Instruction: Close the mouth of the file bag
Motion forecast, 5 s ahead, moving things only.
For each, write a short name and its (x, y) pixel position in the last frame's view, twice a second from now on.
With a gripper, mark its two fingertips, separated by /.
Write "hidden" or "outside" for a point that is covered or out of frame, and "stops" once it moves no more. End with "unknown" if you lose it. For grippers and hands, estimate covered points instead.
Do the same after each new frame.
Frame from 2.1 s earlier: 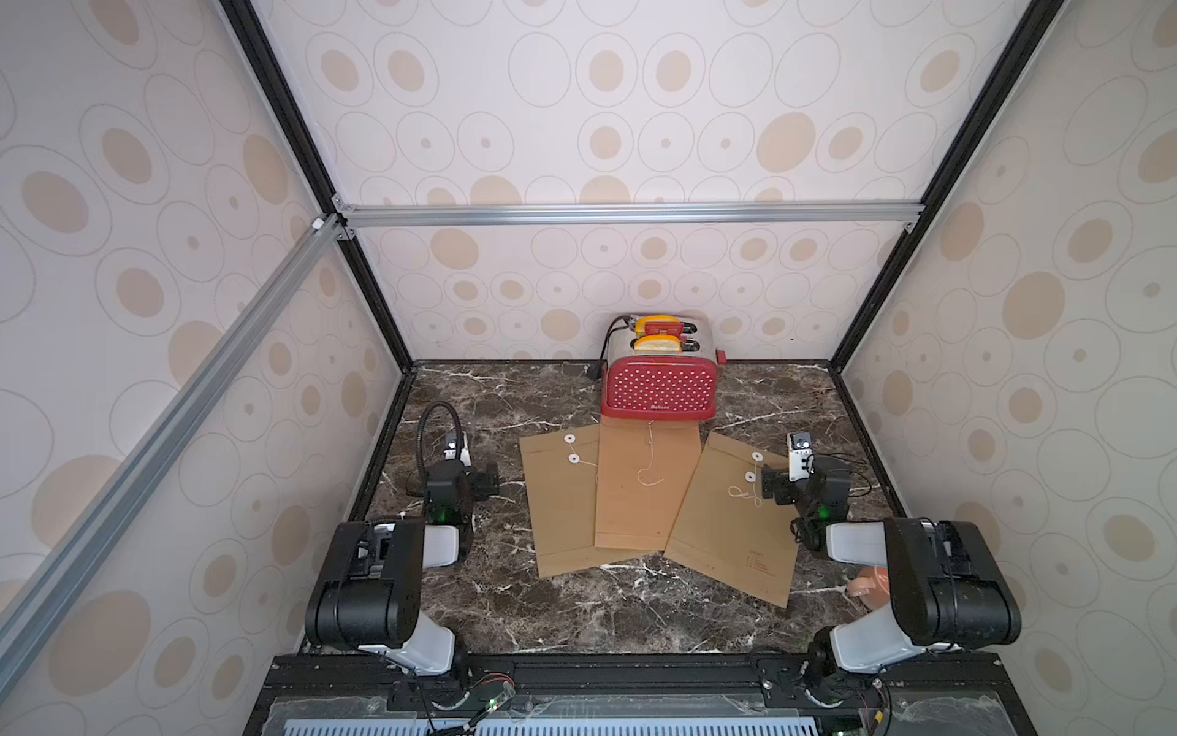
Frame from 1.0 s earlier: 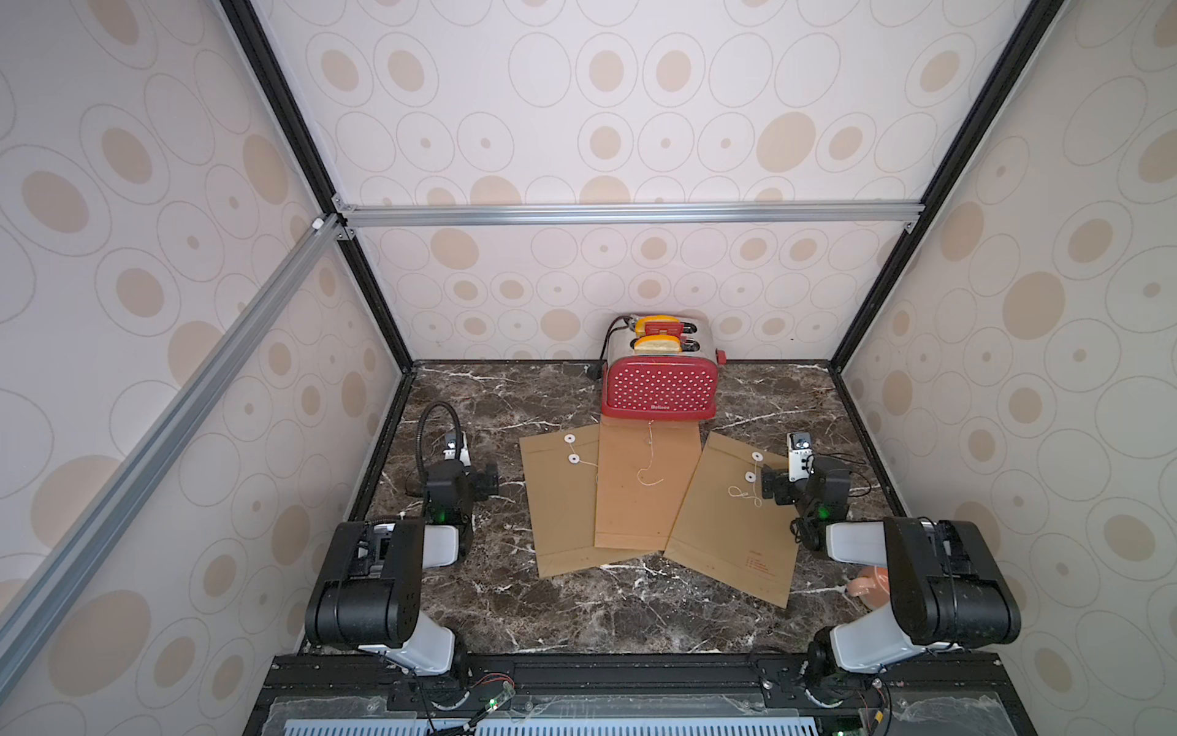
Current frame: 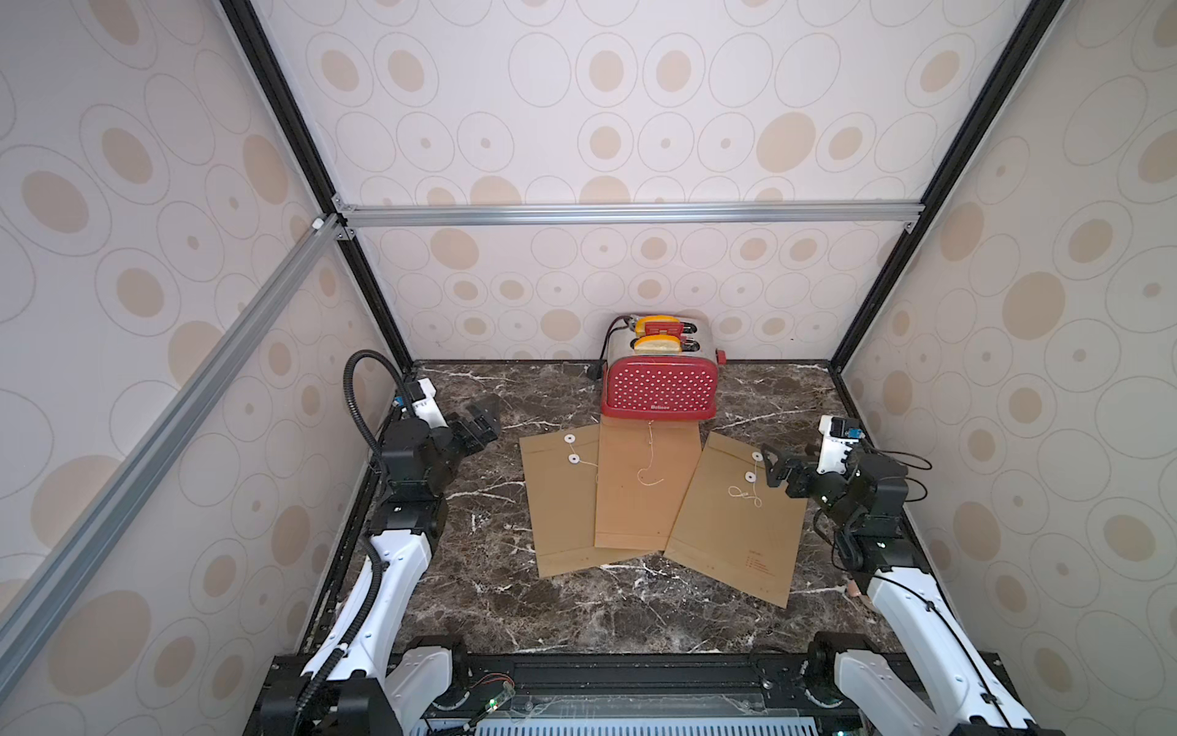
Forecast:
brown string-tie file bag: (585, 497) (585, 497) (585, 497) (585, 497) (585, 497) (586, 496) (590, 495) (592, 493) (570, 485) (547, 476) (546, 479)
robot's left gripper: (458, 415)/(495, 397) (524, 465)/(553, 450) (517, 505)/(548, 489) (518, 510)/(541, 500) (531, 514)/(544, 508) (527, 517)/(540, 511) (539, 514)/(549, 509) (544, 511)/(545, 510) (509, 488)/(510, 488) (493, 478)/(495, 477) (524, 456)/(525, 455)
robot's right gripper: (765, 445)/(806, 447) (668, 490)/(702, 481) (631, 501)/(664, 490) (619, 501)/(651, 490) (620, 505)/(653, 495) (618, 507)/(651, 498) (618, 510)/(650, 500) (619, 510)/(651, 500) (643, 512)/(676, 505) (651, 513)/(684, 505) (657, 493)/(688, 484)

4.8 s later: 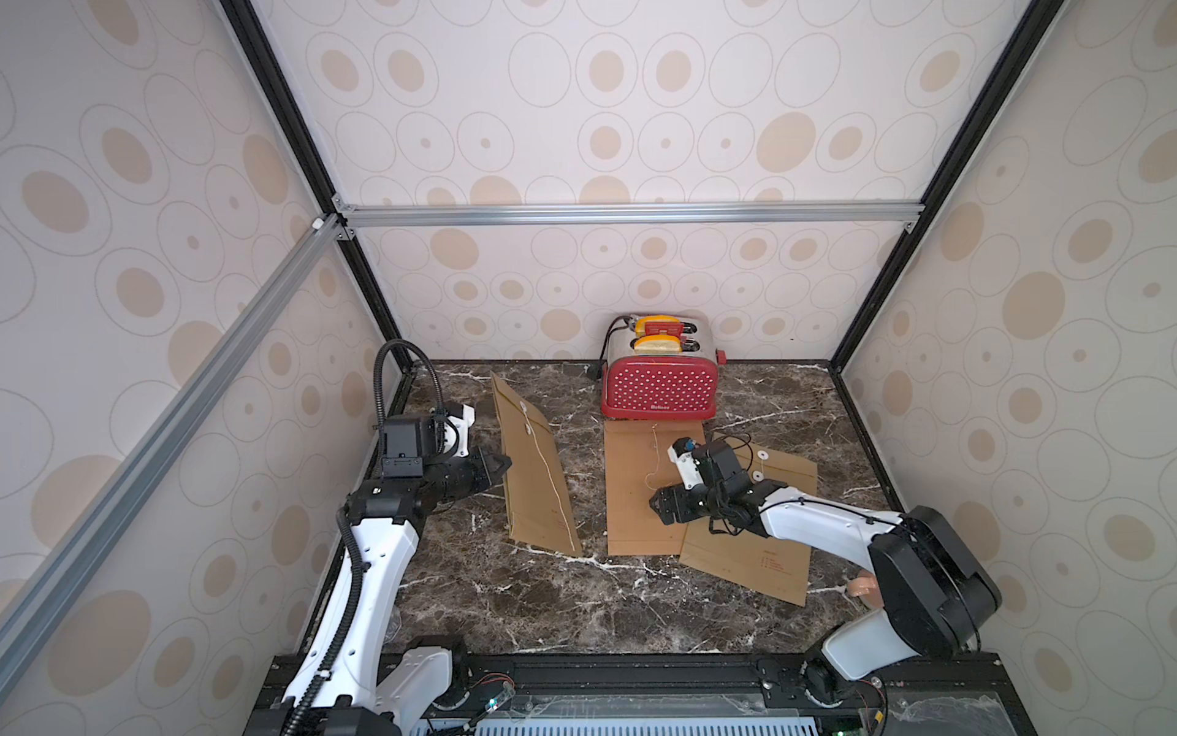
brown string-tie file bag: (533, 471) (564, 490) (589, 510) (594, 524) (593, 524) (590, 524) (594, 524) (598, 524) (602, 518) (605, 485) (608, 453)
robot's left gripper: (508, 462)/(509, 462) (532, 460)/(532, 459) (539, 510)/(540, 509) (519, 528)/(545, 513) (520, 522)/(547, 506) (531, 521)/(552, 509) (546, 515)/(549, 513) (542, 518)/(557, 508) (550, 511)/(556, 507) (555, 499)/(557, 498) (554, 444)/(555, 444)
robot's right gripper: (651, 503)/(683, 494) (659, 490)/(689, 482) (653, 499)/(682, 493) (650, 505)/(676, 501) (643, 500)/(667, 498) (639, 500)/(660, 499) (635, 498)/(655, 498) (636, 501)/(651, 501) (636, 502)/(650, 503) (638, 501)/(655, 501) (679, 451)/(698, 445)

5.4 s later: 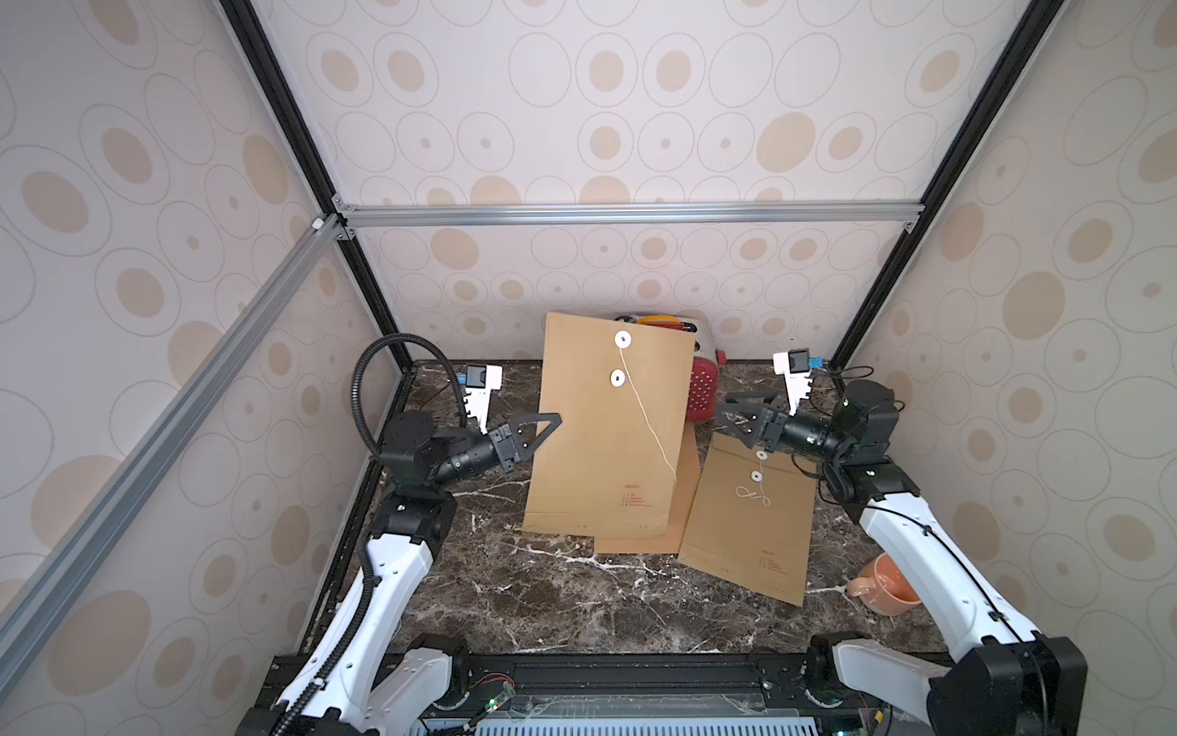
brown string-tie file bag: (611, 427) (625, 427) (633, 435) (630, 439) (626, 428) (630, 413) (629, 410) (627, 404) (624, 395) (620, 385) (609, 396)
robot's left gripper: (559, 419)/(560, 419) (564, 421)/(565, 422) (570, 426)/(571, 427) (570, 432)/(570, 433) (568, 423)/(569, 424) (568, 409)/(569, 410) (568, 408)/(569, 409) (571, 387)/(577, 393) (575, 382)/(576, 383) (572, 364)/(573, 365) (561, 385)/(563, 387)
robot's right gripper: (714, 408)/(725, 398) (715, 396)/(713, 387) (713, 403)/(709, 393) (730, 409)/(726, 394) (740, 400)/(737, 387) (707, 403)/(704, 394) (690, 401)/(689, 400) (695, 407)/(695, 407) (692, 410)/(692, 408) (693, 438)/(697, 425) (674, 461)/(682, 443)

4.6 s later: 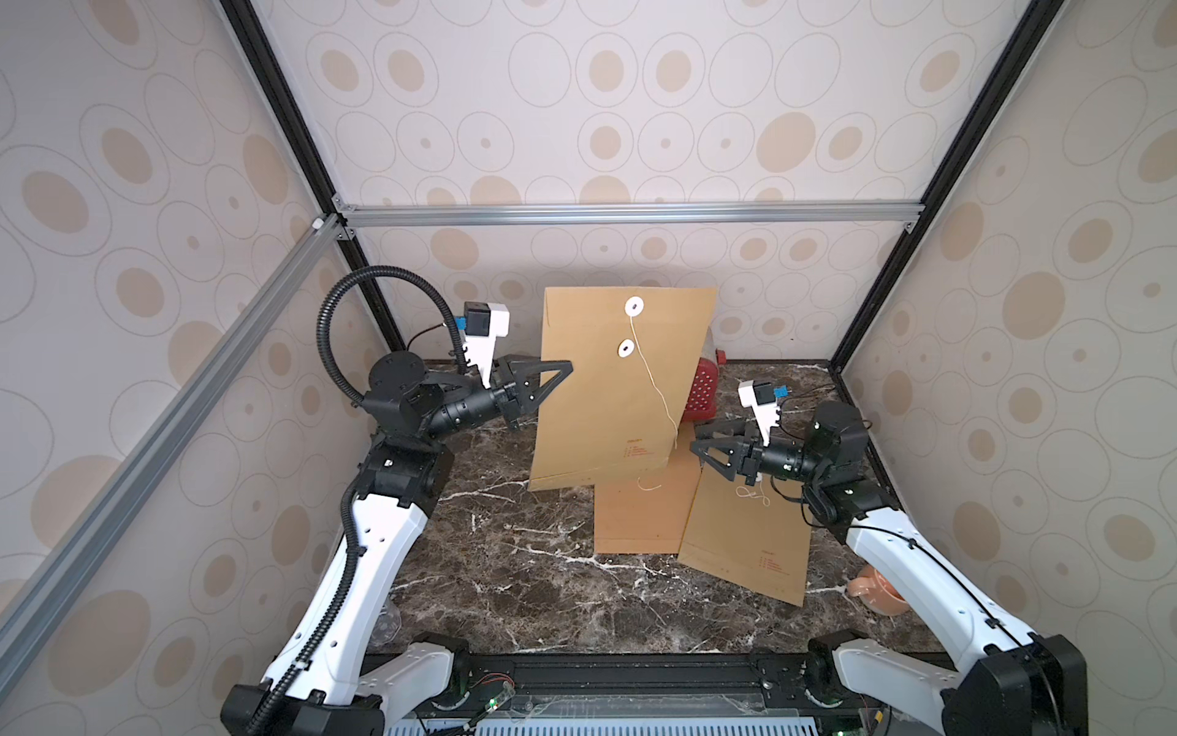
robot's left gripper: (570, 364)/(571, 366) (561, 390)/(563, 392) (562, 396)/(563, 398) (561, 396)/(563, 398) (559, 393)/(561, 395) (563, 380)/(564, 382) (566, 370)/(567, 371) (569, 369)/(570, 369) (565, 379)/(566, 380) (560, 386)/(562, 388) (561, 387)/(562, 389)
robot's right gripper: (691, 444)/(696, 432) (671, 462)/(680, 443) (657, 454)/(666, 438) (654, 447)/(657, 442) (665, 449)/(665, 449) (659, 463)/(659, 463) (629, 480)/(630, 480) (605, 476)/(606, 476) (633, 479)/(640, 468) (616, 483)/(625, 467) (601, 471)/(611, 454)

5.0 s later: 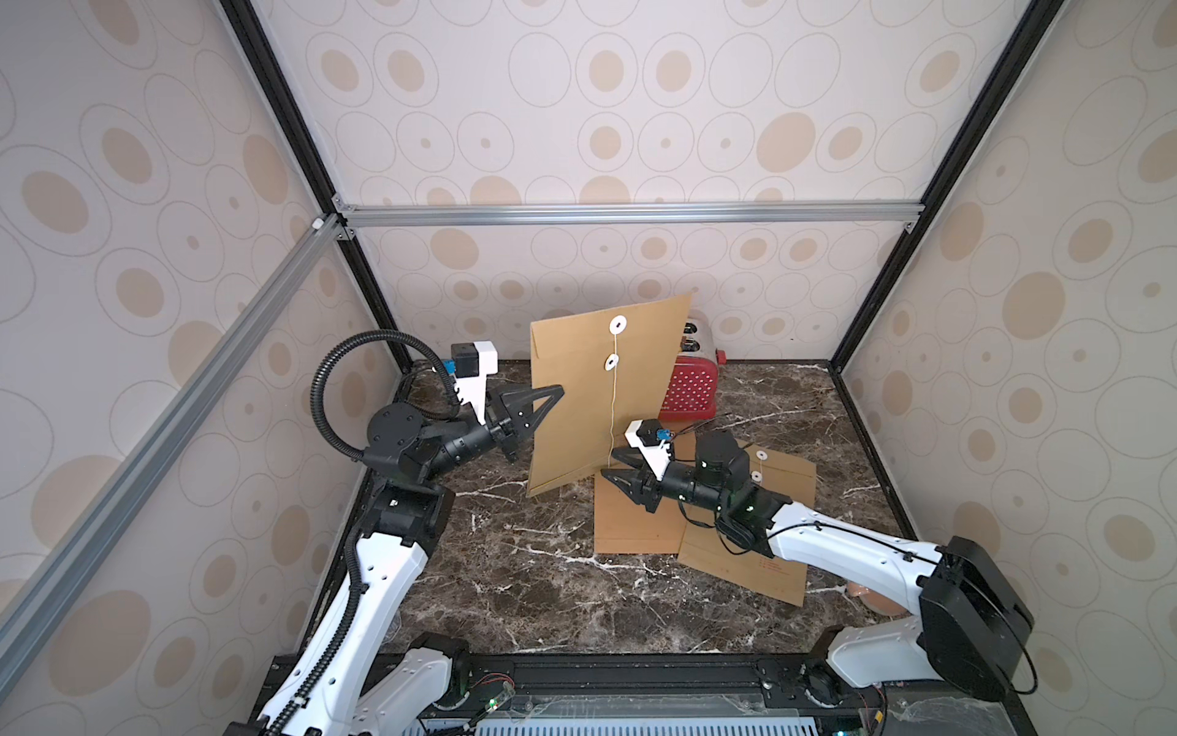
brown string-tie file bag: (601, 390) (598, 388) (597, 387) (596, 386) (601, 392) (611, 394) (614, 398) (617, 398) (620, 395) stops
robot's left gripper: (561, 387)/(562, 389) (560, 388)/(561, 390) (560, 389)/(562, 391) (560, 389)/(561, 390) (561, 386)/(563, 388) (565, 377)/(566, 378) (572, 376)/(572, 377) stops
robot's right gripper: (601, 471)/(611, 454) (603, 461)/(614, 445) (605, 450)/(609, 446) (606, 449)/(610, 444) (612, 450)/(612, 450) (607, 466)/(607, 466) (590, 476)/(591, 475) (578, 485)/(578, 485) (602, 480)/(602, 479) (662, 447)/(663, 447) (702, 408)/(702, 408)

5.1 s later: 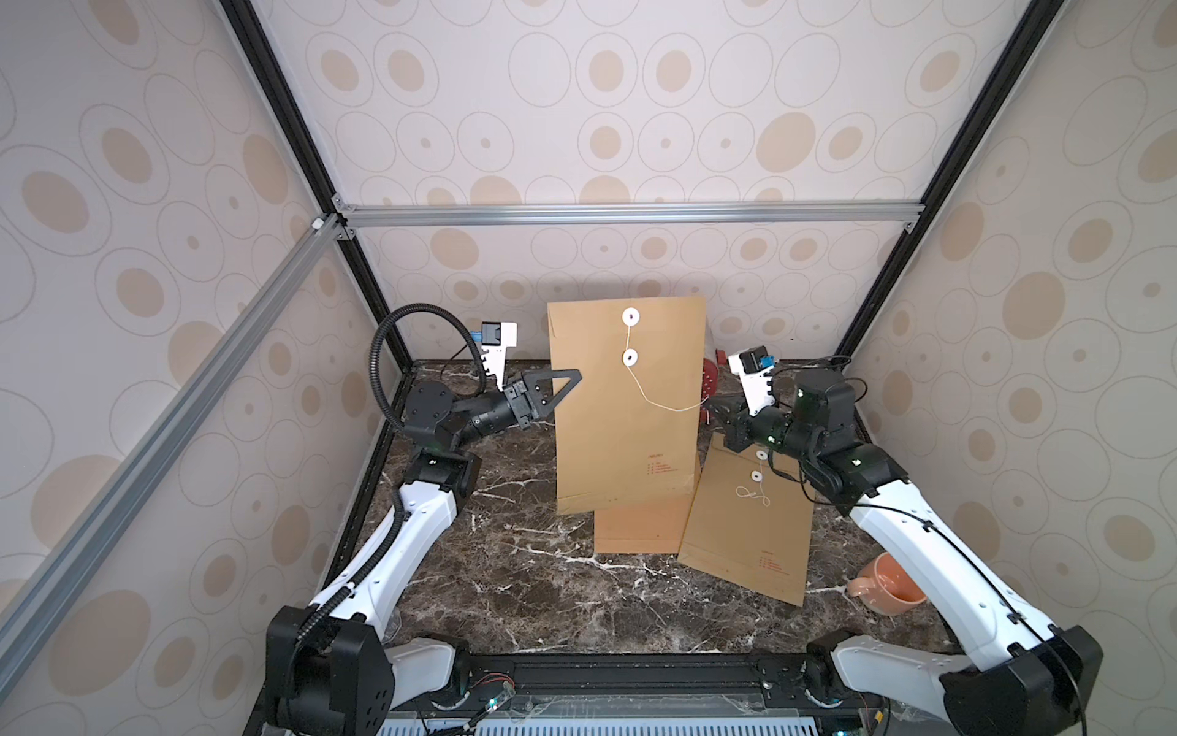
robot's right gripper: (706, 401)/(706, 401) (723, 382)/(724, 382) (732, 367)/(732, 366) (737, 354)/(738, 354) (737, 338)/(737, 337) (705, 322)/(705, 321) (701, 292)/(702, 292) (687, 277)/(687, 277) (659, 298)/(660, 297) (612, 311)/(613, 311) (587, 318)/(588, 318)

